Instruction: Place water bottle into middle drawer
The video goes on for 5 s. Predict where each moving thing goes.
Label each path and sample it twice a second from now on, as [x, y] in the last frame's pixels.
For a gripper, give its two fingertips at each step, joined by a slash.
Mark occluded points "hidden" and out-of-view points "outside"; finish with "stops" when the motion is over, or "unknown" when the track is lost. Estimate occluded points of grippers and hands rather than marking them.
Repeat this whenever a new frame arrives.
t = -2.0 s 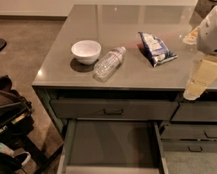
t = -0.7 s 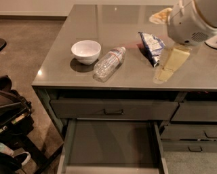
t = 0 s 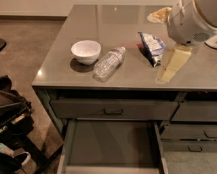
robot gripper with yellow fingers: [148, 18]/[160, 82] [136, 14]/[154, 72] [124, 13]/[145, 66] [124, 15]/[145, 66] [119, 16]/[142, 64] [112, 14]/[137, 59] [106, 13]/[131, 55] [102, 20]/[128, 59] [102, 27]/[128, 63] [102, 32]/[128, 66] [103, 34]/[127, 69]

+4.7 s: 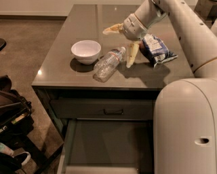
clear plastic water bottle: [109, 63] [109, 63] [109, 63] [109, 63] [108, 63] [107, 63] [107, 64] [107, 64] [107, 65] [111, 63] [116, 69]
robot gripper with yellow fingers: [103, 33]/[128, 67] [103, 34]/[126, 70] [101, 37]/[124, 72] [99, 41]/[122, 74] [98, 46]/[122, 75] [100, 52]/[122, 75] [103, 56]/[121, 75] [105, 58]/[121, 75] [105, 58]/[121, 75] [110, 57]/[120, 73] [116, 62]/[124, 79]

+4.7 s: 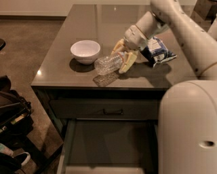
clear plastic water bottle: [112, 63] [118, 72] [124, 81] [129, 87] [129, 92] [130, 107] [129, 116] [127, 122] [122, 128] [120, 134] [117, 139]
robot gripper with yellow fingers: [111, 56]/[120, 72] [119, 64]/[126, 82] [126, 73]/[131, 92] [132, 79]/[135, 99] [133, 83]/[135, 104] [136, 101]/[134, 122] [135, 111]/[131, 130] [133, 117]/[128, 134] [129, 126]/[123, 141] [127, 132]/[120, 145] [125, 138]/[117, 150]

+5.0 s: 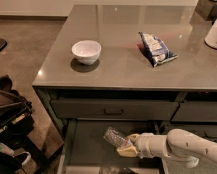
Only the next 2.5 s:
clear plastic water bottle: [117, 139] [116, 141] [114, 142] [113, 144] stops
robot gripper with yellow fingers: [125, 138]/[117, 150] [123, 141]/[115, 151] [122, 143]/[114, 153] [121, 145]/[112, 154] stops

